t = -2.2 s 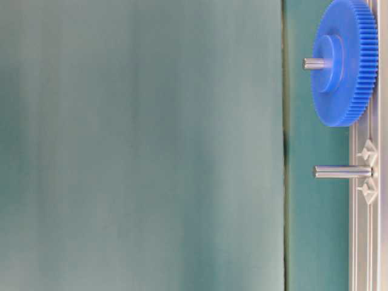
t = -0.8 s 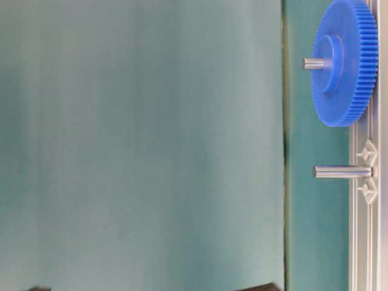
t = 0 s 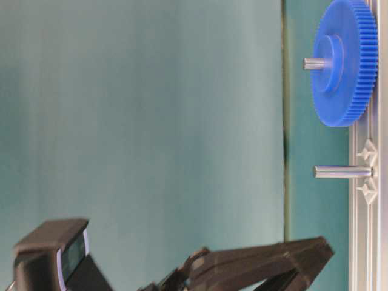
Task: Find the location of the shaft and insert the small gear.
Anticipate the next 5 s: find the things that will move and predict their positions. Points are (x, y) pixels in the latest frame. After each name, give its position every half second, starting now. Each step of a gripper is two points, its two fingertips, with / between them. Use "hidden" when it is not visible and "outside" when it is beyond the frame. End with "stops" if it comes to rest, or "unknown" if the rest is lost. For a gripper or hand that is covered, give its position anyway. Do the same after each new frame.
robot's left gripper: (305, 249)/(306, 250) (331, 221)/(333, 223) (378, 221)/(381, 222) outside outside (377, 209)/outside (379, 199)/outside outside outside outside outside

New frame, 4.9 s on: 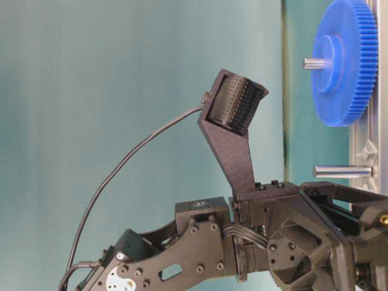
small blue gear: hidden hidden hidden hidden (363, 230) (328, 217) (292, 205) (279, 191) (289, 181) (301, 175) (309, 171)
robot's left gripper: outside outside outside outside (328, 221)/(362, 247) (291, 208)/(316, 234) (254, 191)/(269, 211) (242, 177)/(255, 193) (255, 169)/(270, 182) (266, 165)/(282, 173) (279, 160)/(296, 166)

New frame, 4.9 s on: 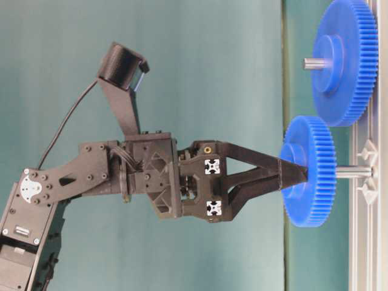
small blue gear: (309, 172) (309, 169) (310, 168) (311, 167) (313, 167) (312, 172) (327, 172) (332, 172) (346, 172) (357, 172) (357, 172)
robot's left gripper: (275, 160)/(292, 167) (281, 157)/(299, 164) (280, 165)/(296, 171) (281, 163)/(299, 168) (288, 162)/(307, 169) (287, 171)/(305, 181) (298, 165)/(318, 174) (297, 164)/(316, 174) (292, 167)/(318, 177) (265, 159)/(287, 169) (254, 150)/(274, 157)

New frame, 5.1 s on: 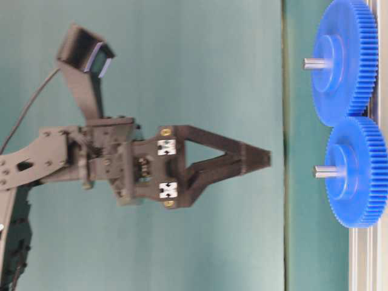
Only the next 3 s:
robot's left gripper: (249, 150)/(267, 156) (217, 152)/(227, 159) (210, 156)/(219, 164) (207, 157)/(216, 165) (205, 163)/(212, 172) stops

